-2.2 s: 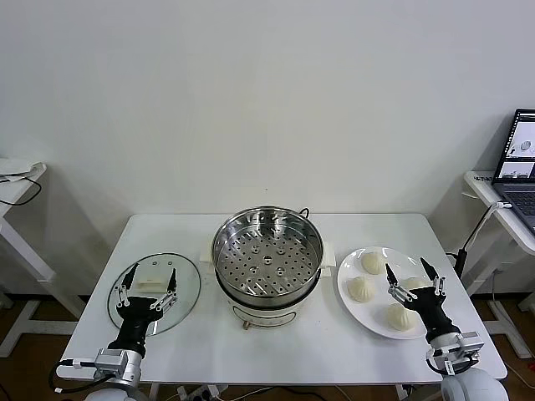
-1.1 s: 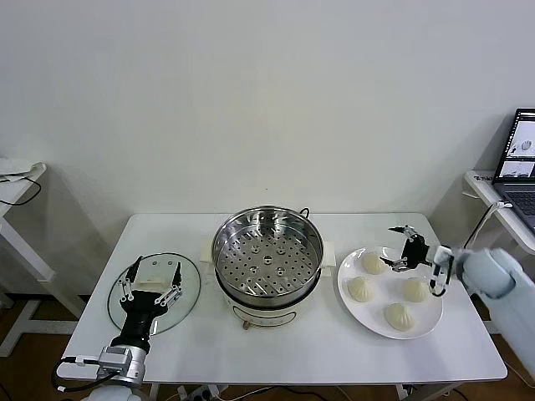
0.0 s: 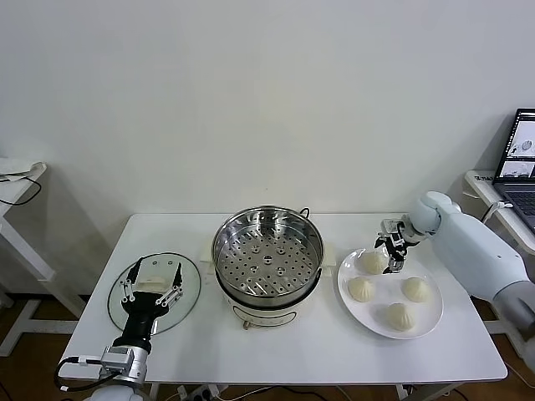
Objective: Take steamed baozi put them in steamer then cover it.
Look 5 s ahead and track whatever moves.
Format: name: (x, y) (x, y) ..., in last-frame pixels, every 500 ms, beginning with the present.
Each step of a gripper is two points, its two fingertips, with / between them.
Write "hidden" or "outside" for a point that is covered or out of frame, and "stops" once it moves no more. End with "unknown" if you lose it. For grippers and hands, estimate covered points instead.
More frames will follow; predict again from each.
white baozi: (374, 262) (374, 262) (373, 261) (360, 233) (339, 212) (285, 218) (273, 229) (271, 235) stops
robot's left gripper: (140, 258)/(179, 264) (140, 258)/(179, 264) (140, 259)/(180, 264) (139, 262)/(178, 268) (133, 263)/(173, 269) (127, 263)/(168, 269) (129, 264)/(169, 270) (129, 264)/(169, 270) (130, 264)/(170, 271) (133, 262)/(173, 269) (136, 263)/(176, 270)
robot's right gripper: (379, 248)/(387, 274) (379, 253)/(385, 272) (381, 248)/(388, 267) (371, 219)/(387, 236) (315, 199)/(339, 209) (273, 216)/(297, 219) (267, 224)/(290, 227) (263, 227)/(291, 232) (282, 203)/(312, 215) (357, 219)/(377, 244) (366, 255)/(378, 282)

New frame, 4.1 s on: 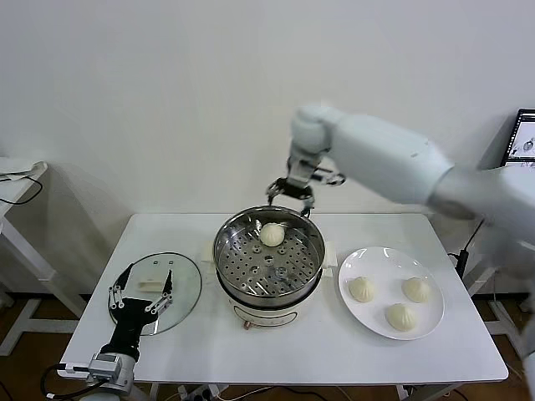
white baozi: (361, 289) (361, 289) (361, 289) (361, 289) (361, 286) (360, 269) (359, 252) (346, 238) (293, 237) (256, 242) (241, 253)
robot's left gripper: (131, 264)/(171, 270) (133, 263)/(173, 269) (136, 264)/(176, 270) (137, 266)/(177, 272) (136, 265)/(176, 271) (136, 264)/(176, 270) (135, 262)/(176, 269) (131, 258)/(172, 264) (121, 255)/(165, 262) stops
robot's right gripper: (297, 199)/(327, 214) (362, 227)/(380, 253) (366, 260)/(377, 287) (361, 272)/(370, 299) (363, 279)/(371, 301) (369, 279)/(375, 298) (377, 249)/(384, 270) (339, 224)/(345, 247) (286, 225)/(291, 247) (254, 232)/(258, 252) (245, 242)/(249, 264)

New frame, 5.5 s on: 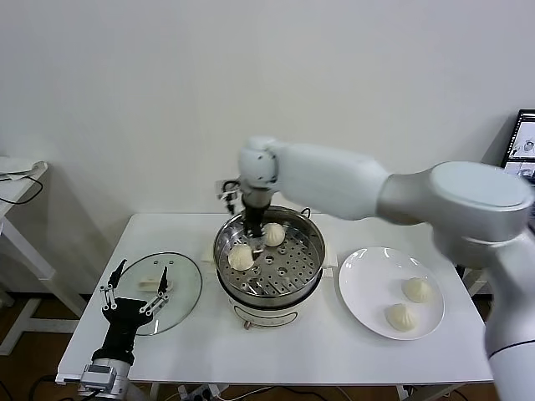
white baozi: (400, 316) (400, 316) (400, 316) (400, 316) (400, 316) (400, 312) (398, 287) (361, 223) (327, 240) (293, 256) (272, 269)
robot's left gripper: (123, 260)/(166, 267) (126, 262)/(169, 269) (128, 264)/(171, 272) (128, 265)/(170, 272) (129, 266)/(171, 273) (133, 266)/(174, 273) (135, 265)/(177, 273) (134, 266)/(176, 274) (131, 263)/(173, 272) (128, 262)/(170, 271) (127, 263)/(169, 272)
robot's right gripper: (267, 224)/(274, 252) (359, 236)/(373, 265) (396, 280)/(412, 309) (400, 296)/(415, 325) (399, 302)/(413, 329) (401, 305)/(411, 325) (396, 266)/(407, 286) (348, 206)/(366, 224) (291, 213)/(316, 220) (268, 250)/(293, 251) (262, 273)/(287, 272)

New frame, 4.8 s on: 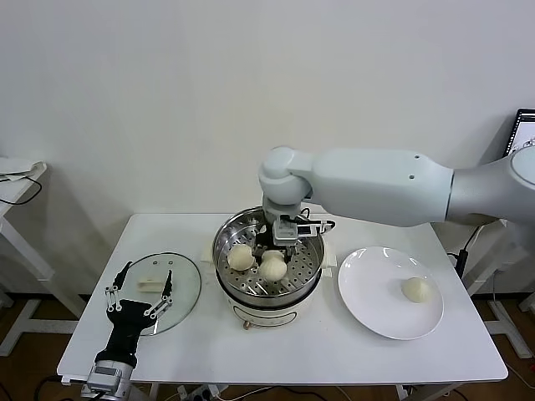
white baozi: (273, 267) (270, 272) (268, 277) (266, 282) stops
white baozi: (416, 289) (416, 289) (416, 289) (416, 289) (416, 289) (416, 289) (416, 289) (416, 289) (416, 288) (406, 266) (365, 240)
robot's left gripper: (128, 262)/(170, 271) (126, 264)/(168, 273) (127, 265)/(169, 273) (132, 266)/(174, 275) (137, 265)/(178, 274) (138, 265)/(179, 274) (139, 265)/(180, 274) (139, 264)/(180, 273) (139, 263)/(180, 272) (138, 260)/(180, 269) (132, 256)/(176, 265)
robot's right gripper: (264, 266)/(290, 266) (258, 278)/(284, 278) (266, 257)/(300, 262) (350, 230)/(378, 252) (403, 254)/(420, 280) (418, 269)/(429, 296) (419, 274)/(429, 301) (419, 280)/(426, 300) (419, 279)/(426, 298) (415, 255)/(422, 274) (368, 224)/(374, 244)

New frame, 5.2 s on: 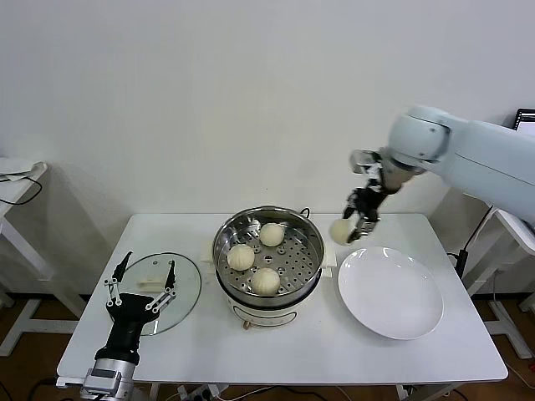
white baozi: (342, 231) (324, 239) (305, 247) (295, 254) (296, 259) stops
robot's left gripper: (128, 253)/(173, 261) (121, 250)/(167, 259) (122, 250)/(169, 259) (122, 252)/(168, 260) (124, 252)/(170, 261) (119, 251)/(164, 259) (118, 250)/(162, 256) (124, 253)/(166, 259) (125, 262)/(164, 271) (139, 276)/(159, 293) (145, 276)/(154, 294)
robot's right gripper: (343, 220)/(349, 241) (299, 224)/(304, 244) (300, 235)/(306, 254) (300, 245)/(306, 264) (300, 235)/(309, 262) (316, 210)/(322, 239) (324, 177)/(312, 206) (371, 168)/(341, 186) (402, 216)/(367, 222) (412, 236)/(376, 238) (412, 243)/(377, 244)

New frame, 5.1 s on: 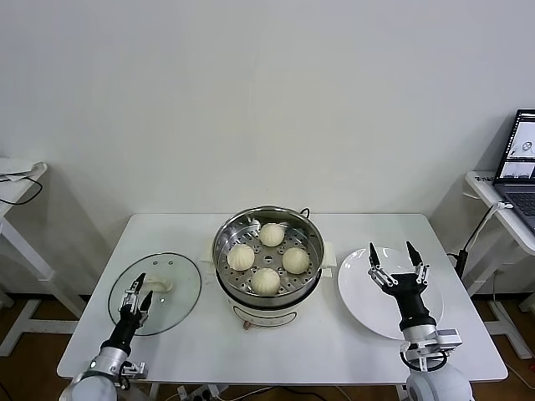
glass lid with white handle: (155, 294) (156, 293) (156, 293) (156, 290) (148, 276) (140, 262) (171, 250) (222, 245) (253, 240) (266, 244) (267, 246)
robot's left gripper: (145, 273)/(153, 291) (147, 263)/(154, 281) (149, 257)/(155, 274) (156, 263)/(159, 269) (146, 259)/(147, 261) (118, 235)/(120, 238) (164, 215)/(166, 219) (220, 211)/(221, 214) (252, 206)/(253, 210) (265, 210)/(266, 213) (267, 214)/(267, 217)
robot's right gripper: (412, 243)/(377, 244) (411, 246)/(375, 247) (407, 249)/(372, 251) (406, 250)/(372, 252) (408, 248)/(373, 250) (412, 245)/(377, 248) (418, 248)/(383, 249) (423, 253)/(387, 254) (423, 258)/(387, 258) stops

